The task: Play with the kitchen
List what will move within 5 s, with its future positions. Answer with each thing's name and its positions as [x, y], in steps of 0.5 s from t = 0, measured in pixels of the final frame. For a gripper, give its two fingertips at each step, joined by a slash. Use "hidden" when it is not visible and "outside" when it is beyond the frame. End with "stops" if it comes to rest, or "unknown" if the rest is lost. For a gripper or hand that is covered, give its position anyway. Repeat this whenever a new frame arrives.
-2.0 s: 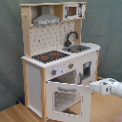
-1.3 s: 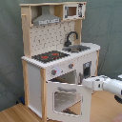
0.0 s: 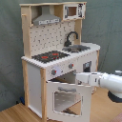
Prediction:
gripper: [75, 74]/[82, 73] [71, 75]/[78, 75] [69, 77]/[75, 78] [68, 81]/[74, 83] [68, 86]/[74, 89] [68, 90]/[74, 94] [69, 92]/[73, 97] [69, 92]/[73, 99] [70, 93]/[73, 101] [72, 94]/[74, 103] [73, 91]/[75, 102]

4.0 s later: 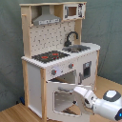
white oven door with window: [68, 103] [68, 103] [68, 102] [67, 100] [67, 98] [65, 96] [64, 94] [63, 93] [62, 93] stops
gripper: [70, 93]/[73, 101] [72, 94]/[74, 103] [73, 91]/[75, 102] [76, 87]/[77, 97] [79, 82]/[79, 91] [75, 80]/[76, 89] [72, 78]/[74, 86] [70, 74]/[73, 82] [71, 71]/[73, 80] [73, 71]/[75, 80] [73, 69]/[76, 77]

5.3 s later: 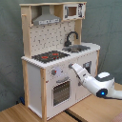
gripper: [73, 67]/[77, 75] [71, 65]/[77, 71] [70, 65]/[77, 70] [70, 66]/[77, 69] [70, 66]/[77, 67] [68, 67]/[76, 67] [67, 69]/[75, 68] [67, 68]/[75, 67] [67, 67]/[74, 66] [67, 67]/[73, 66] [70, 67]/[70, 67]

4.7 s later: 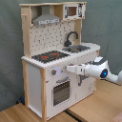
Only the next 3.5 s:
gripper: [67, 67]/[73, 67] [70, 67]/[70, 67] [70, 67]/[70, 67] [70, 67]/[70, 67] [70, 67]/[70, 67] [70, 67]/[70, 67] [70, 67]/[70, 67] [69, 65]/[71, 69]

